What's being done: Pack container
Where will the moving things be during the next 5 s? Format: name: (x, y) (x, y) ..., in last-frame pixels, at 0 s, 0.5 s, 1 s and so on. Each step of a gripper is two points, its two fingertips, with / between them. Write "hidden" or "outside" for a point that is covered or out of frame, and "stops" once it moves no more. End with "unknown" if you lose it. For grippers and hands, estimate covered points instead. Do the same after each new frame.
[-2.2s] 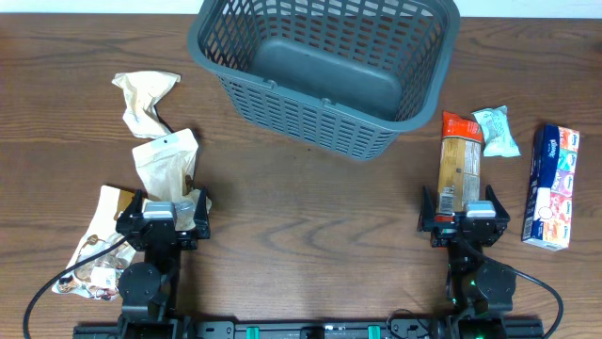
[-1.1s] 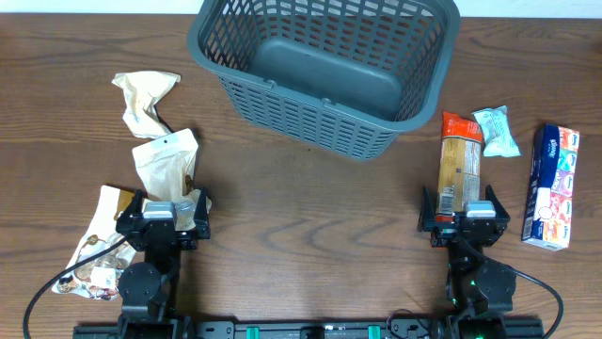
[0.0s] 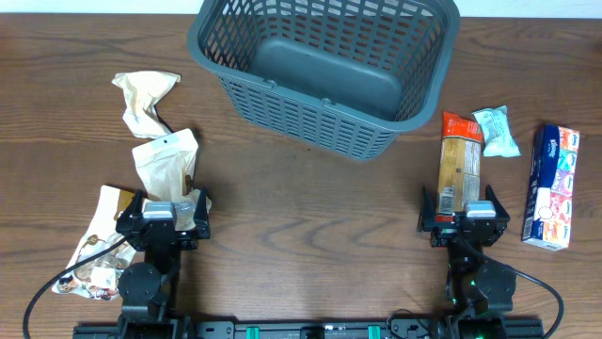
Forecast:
robot's left gripper: (141, 191)/(194, 190) (130, 179)/(184, 172) (124, 69)/(183, 63) (139, 70)/(197, 67) (161, 36)/(176, 35) (211, 21)/(212, 20) (234, 51)/(236, 51) (234, 54)/(235, 54) stops
robot's right gripper: (429, 188)/(482, 187) (455, 172)/(507, 179) (468, 99)/(528, 100) (457, 73)/(512, 69) (514, 45)/(526, 44) (531, 40)/(531, 40) (487, 76)/(487, 76) (483, 114)/(483, 114) (446, 142)/(446, 142) (389, 144)/(389, 144) (383, 138)/(383, 138)

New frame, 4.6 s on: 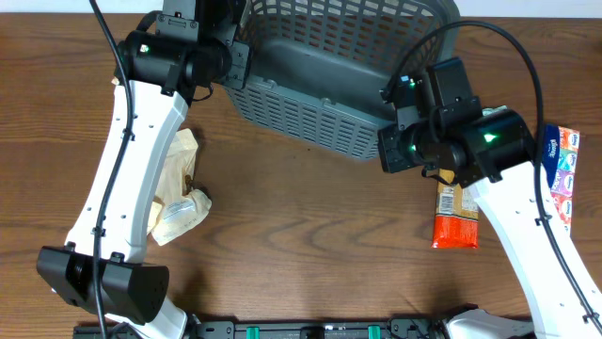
robot's left gripper: (233, 56)/(236, 57) (233, 57)/(236, 58) (236, 62)/(239, 63) (249, 78)/(252, 79) (247, 87)/(250, 88) (246, 91)/(249, 92) (244, 88)/(250, 91) (243, 77)/(249, 79) (235, 60)/(242, 62) (228, 64)/(235, 66) (205, 46)/(217, 49)
robot's right gripper: (384, 144)/(384, 144) (382, 138)/(382, 138) (389, 132)/(389, 132) (406, 125)/(406, 125) (411, 123)/(411, 123) (420, 120)/(420, 120) (421, 119)/(421, 119) (418, 121)/(418, 121) (424, 110)/(440, 109) (424, 66)/(424, 66) (412, 72)/(412, 72)

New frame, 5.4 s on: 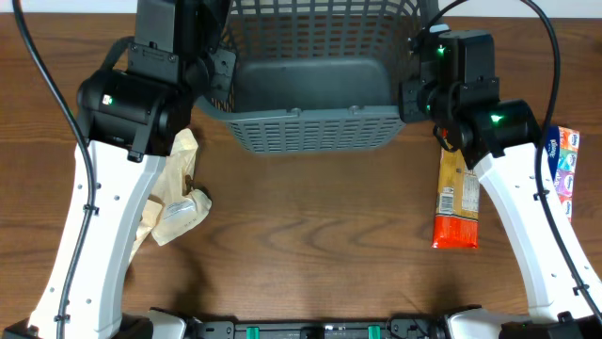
orange spaghetti packet: (458, 180) (458, 180) (458, 180) (458, 180) (458, 180) (458, 180) (458, 180) (457, 180) (461, 172) (515, 85) (408, 41)
robot's left gripper: (201, 44)/(213, 48) (201, 44)/(213, 48) (174, 40)/(191, 45) (84, 66)/(112, 64) (85, 105)/(111, 100) (92, 104)/(118, 99) stops
robot's right gripper: (410, 85)/(410, 85) (409, 90)/(411, 89) (443, 49)/(476, 47) (529, 77)/(580, 87) (506, 147)/(551, 164) (454, 181)/(495, 195) (451, 175)/(490, 185) (447, 176)/(479, 185) (461, 173)/(467, 175) (519, 79)/(524, 80) outside

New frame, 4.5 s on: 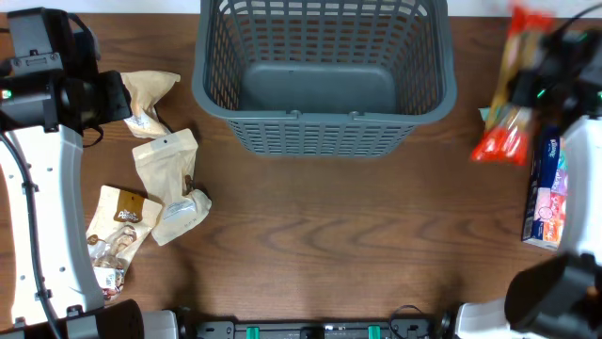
orange spaghetti packet: (515, 85) (408, 41) (346, 49) (327, 92) (326, 98) (325, 103) stops
robot's right gripper: (519, 79)/(524, 80) outside (344, 54)/(345, 50) (329, 100)/(335, 62) (423, 14)/outside (517, 71)/(578, 62) (477, 115)/(520, 113) (487, 124)/(529, 125) (479, 131)/(517, 132) (479, 130)/(516, 132) (489, 136)/(501, 137)

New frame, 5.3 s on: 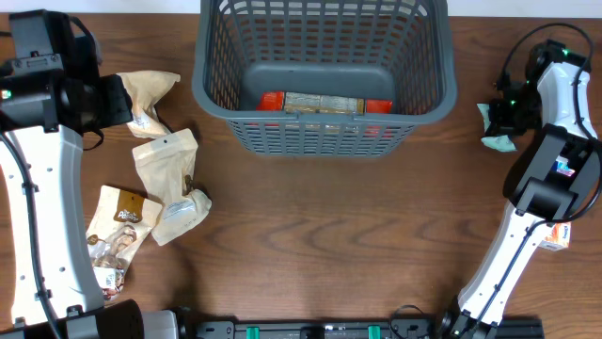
small teal packet: (497, 127) (441, 80) (386, 32) (337, 87) (312, 127) (310, 133) stops
robot's right gripper: (494, 135)/(496, 135) outside (387, 33)/(388, 31) (333, 97)/(333, 93) (343, 111)/(346, 72) (520, 11)/(579, 0) (592, 100)/outside (535, 179)/(587, 209) (535, 188)/(584, 214) (554, 174)/outside (548, 176)/(592, 193)

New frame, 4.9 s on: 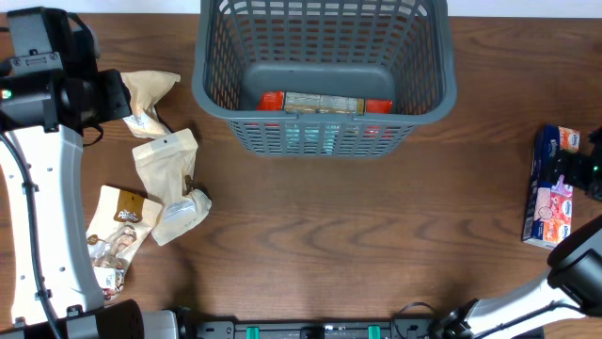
Kleenex tissue multipack: (551, 186) (551, 186) (546, 172) (540, 63) (473, 44) (366, 85) (321, 101) stops
robot's left gripper: (92, 103)/(118, 97) (96, 102)/(122, 96) (96, 102)/(122, 96) (97, 102)/(123, 96) (97, 103)/(123, 97) (98, 102)/(123, 97) (95, 105)/(127, 98) (89, 94)/(126, 90) (119, 108)/(150, 107) (121, 119)/(150, 119) (138, 124)/(143, 124)
robot's right gripper: (549, 175)/(594, 193) (532, 187)/(572, 203) (536, 175)/(542, 177) (548, 41)/(558, 41) (389, 30)/(394, 20) (330, 92)/(331, 67) (330, 76)/(336, 43) outside (490, 18)/(550, 0) stops

